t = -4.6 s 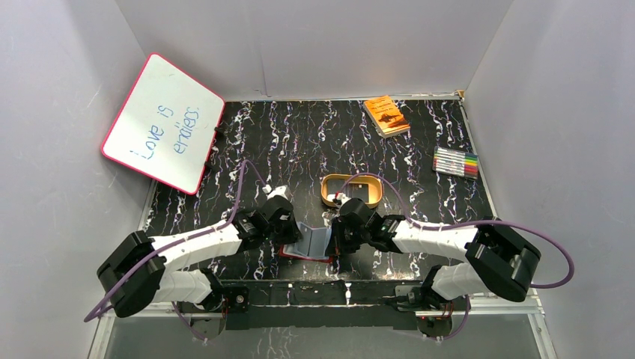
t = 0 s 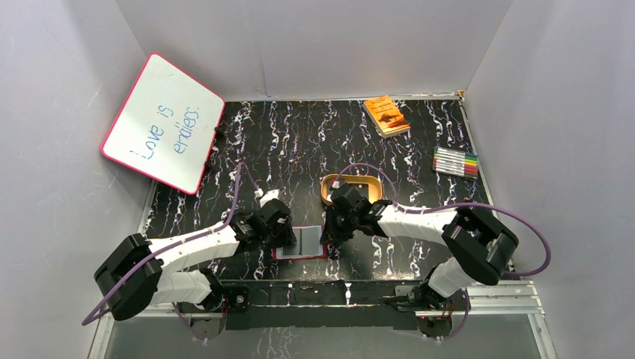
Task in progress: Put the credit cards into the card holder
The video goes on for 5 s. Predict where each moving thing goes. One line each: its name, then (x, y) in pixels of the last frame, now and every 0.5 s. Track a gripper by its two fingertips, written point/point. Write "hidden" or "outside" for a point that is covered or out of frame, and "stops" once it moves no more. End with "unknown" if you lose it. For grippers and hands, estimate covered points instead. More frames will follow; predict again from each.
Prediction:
dark grey credit card: (311, 240) (310, 240) (305, 241) (292, 243) (285, 244) stops
robot's left gripper: (289, 241)/(295, 240) (289, 241)/(295, 240) (289, 241)/(297, 240) (282, 240)/(298, 237) (279, 234)/(297, 230) (282, 232)/(300, 228) (283, 232)/(300, 229) (281, 233)/(298, 229) stops
robot's right gripper: (321, 241)/(322, 241) (323, 242)/(324, 242) (319, 243)/(322, 243) (312, 241)/(317, 241) (305, 239)/(311, 239) (302, 240)/(308, 240) (300, 240)/(306, 240) (297, 240)/(304, 240) (301, 243)/(307, 242) (303, 238)/(314, 236) (299, 249)/(313, 244)

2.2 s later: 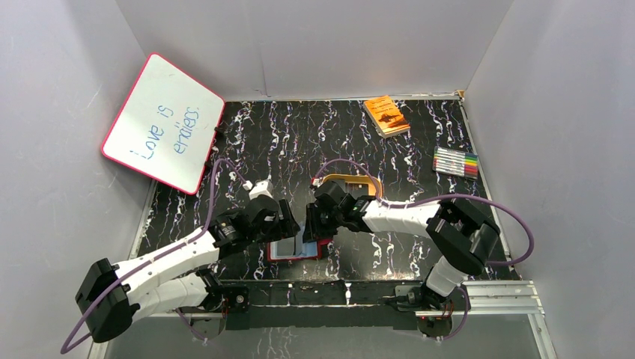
robot's right gripper: (303, 240)/(309, 239) (302, 240)/(308, 240) (299, 241)/(305, 240) (298, 240)/(304, 240) (301, 242)/(308, 241) (303, 238)/(314, 235) (296, 251)/(312, 245) (294, 248)/(309, 242) (299, 244)/(309, 241) (300, 244)/(309, 241) (306, 245)/(308, 245)

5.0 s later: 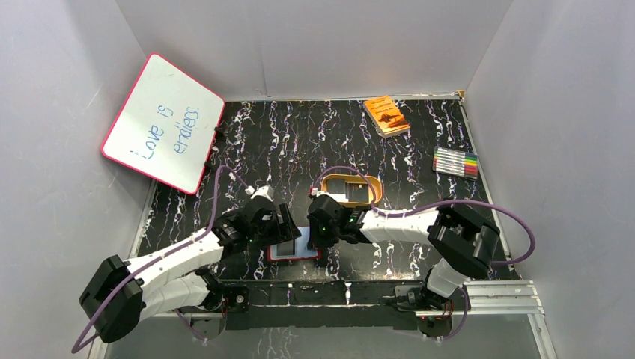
robot's left gripper: (282, 238)/(299, 234) (292, 238)/(308, 235) (272, 233)/(286, 229) (260, 240)/(262, 239) (250, 245)/(250, 245) (265, 239)/(265, 239) (275, 238)/(275, 238) (281, 226)/(281, 226) (296, 230)/(296, 230) (290, 239)/(290, 239) (291, 237)/(291, 237)
robot's right gripper: (309, 246)/(309, 246) (305, 246)/(305, 246) (297, 243)/(297, 243) (285, 239)/(285, 239) (285, 237)/(285, 237) (304, 240)/(304, 240) (294, 240)/(294, 240) (296, 241)/(296, 241) (297, 241)/(297, 241) (298, 241)/(298, 241) (319, 243)/(329, 242)

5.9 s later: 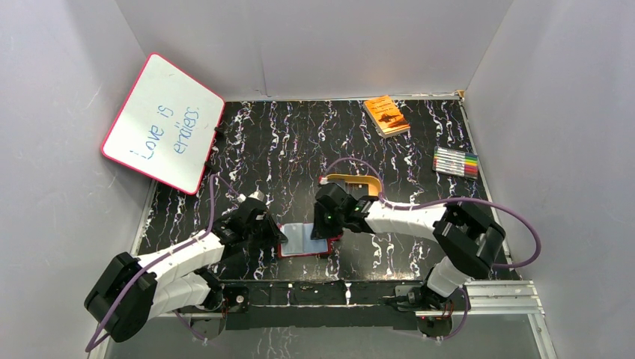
robot's left gripper: (287, 240)/(287, 240) (284, 240)/(287, 239) (269, 216)/(287, 211) (260, 214)/(280, 212) stops
robot's right gripper: (310, 236)/(314, 236) (328, 230)/(338, 231) (349, 179)/(363, 181) (342, 182)/(355, 185) (340, 189)/(350, 191) (341, 190)/(347, 191) (343, 189)/(346, 190) (348, 189)/(350, 189) (350, 186)/(351, 187) (353, 187)/(353, 187) (355, 183)/(355, 183)

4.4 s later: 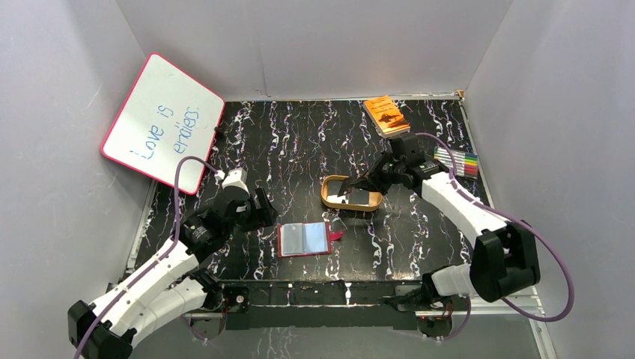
black credit card: (344, 187) (342, 184) (319, 228) (316, 232) (313, 234) (311, 235) (309, 235) (309, 236) (307, 236) stops
robot's left gripper: (257, 217)/(277, 213) (258, 219)/(277, 214) (265, 231)/(282, 224) (263, 241)/(276, 234) (265, 244)/(273, 239) (271, 243)/(277, 239) (274, 243)/(278, 241) (276, 243)/(278, 241) stops
robot's right gripper: (354, 184)/(354, 184) (350, 182)/(350, 182) (324, 228)/(324, 228) (321, 229)/(321, 229) (318, 231)/(318, 231) (317, 232)/(317, 232) (315, 233)/(315, 233) (316, 235)/(316, 235) (314, 234)/(314, 234) (312, 235)/(312, 235) (309, 237)/(309, 237)

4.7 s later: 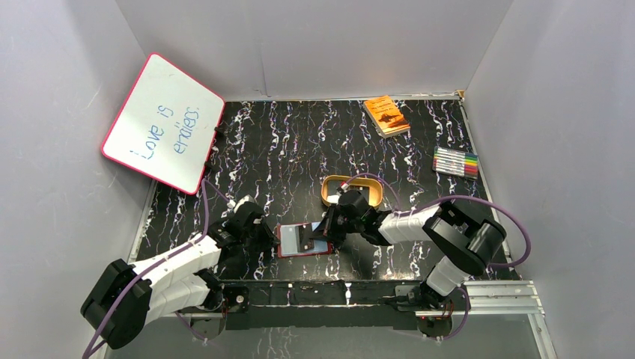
robot's left gripper: (279, 243)/(280, 242) (279, 243)/(279, 243) (279, 243)/(280, 243) (281, 243)/(281, 243) (281, 244)/(281, 244) (282, 243)/(282, 243) (280, 244)/(280, 243) (270, 245)/(276, 242) (261, 216)/(281, 210) (260, 209)/(284, 208) (258, 211)/(281, 211)
robot's right gripper: (312, 236)/(312, 236) (308, 237)/(308, 237) (305, 239)/(310, 240) (302, 239)/(307, 240) (297, 239)/(304, 240) (294, 241)/(303, 241) (288, 241)/(303, 240) (287, 237)/(310, 235) (331, 178)/(356, 177) (351, 176)/(373, 179) (349, 174)/(365, 177)

